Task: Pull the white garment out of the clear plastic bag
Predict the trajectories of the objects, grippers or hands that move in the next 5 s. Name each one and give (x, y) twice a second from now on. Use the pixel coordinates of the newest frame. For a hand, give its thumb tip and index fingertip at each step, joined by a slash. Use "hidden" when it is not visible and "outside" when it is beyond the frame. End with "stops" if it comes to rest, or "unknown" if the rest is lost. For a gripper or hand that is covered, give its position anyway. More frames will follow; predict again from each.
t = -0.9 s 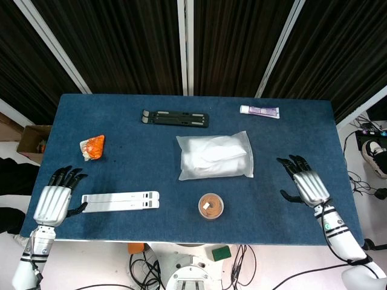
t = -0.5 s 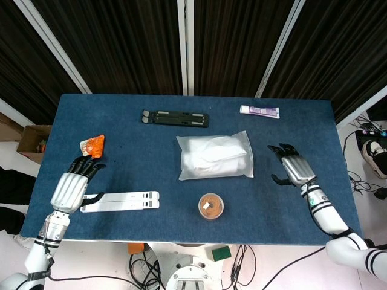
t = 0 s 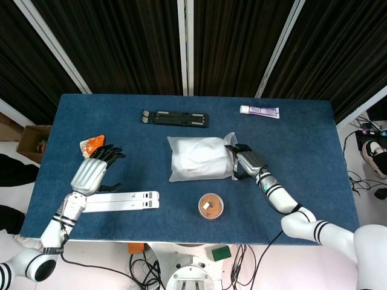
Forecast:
clear plastic bag: (203, 158) (190, 164) (187, 166) (186, 166) (184, 165) (181, 164) (184, 163) (189, 163) (192, 162) stops
white garment: (201, 158) (188, 164) (184, 166) (184, 166) (182, 165) (180, 165) (183, 164) (188, 164) (192, 163) stops
left robot hand: (120, 185)/(126, 156) (137, 181)/(144, 151) (144, 178)/(151, 150) (144, 177)/(150, 151) (145, 178)/(150, 153) (145, 178)/(151, 154) (138, 179)/(145, 152) (138, 181)/(143, 156) (150, 183)/(159, 162) (160, 184)/(169, 167) (161, 183)/(170, 168)
right robot hand: (233, 173)/(225, 146) (225, 185)/(214, 156) (231, 183)/(226, 161) (225, 181)/(222, 161) (215, 179)/(209, 160) (210, 174)/(204, 159) (212, 167)/(207, 155) (219, 162)/(215, 152) (224, 160)/(219, 150) stops

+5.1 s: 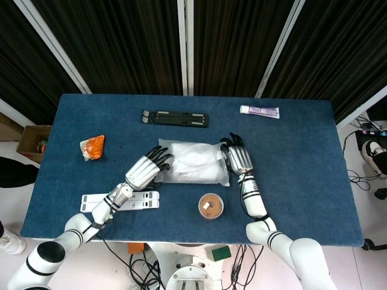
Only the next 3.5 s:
clear plastic bag: (192, 162) (193, 163) (194, 163) (191, 163) (185, 162) (169, 156) (155, 157) (158, 156)
white garment: (193, 163) (193, 163) (195, 163) (195, 164) (201, 163) (224, 159) (268, 155) (266, 155)
left robot hand: (160, 182)/(169, 168) (158, 181)/(167, 168) (160, 179)/(168, 169) (157, 178)/(163, 168) (148, 176)/(153, 166) (132, 173)/(137, 163) (121, 174)/(125, 164) (117, 180)/(119, 149)
right robot hand: (224, 159)/(221, 149) (225, 159)/(222, 149) (226, 157)/(223, 147) (226, 155)/(223, 146) (234, 152)/(231, 142) (265, 146)/(263, 133) (297, 141)/(296, 130) (281, 164)/(284, 129)

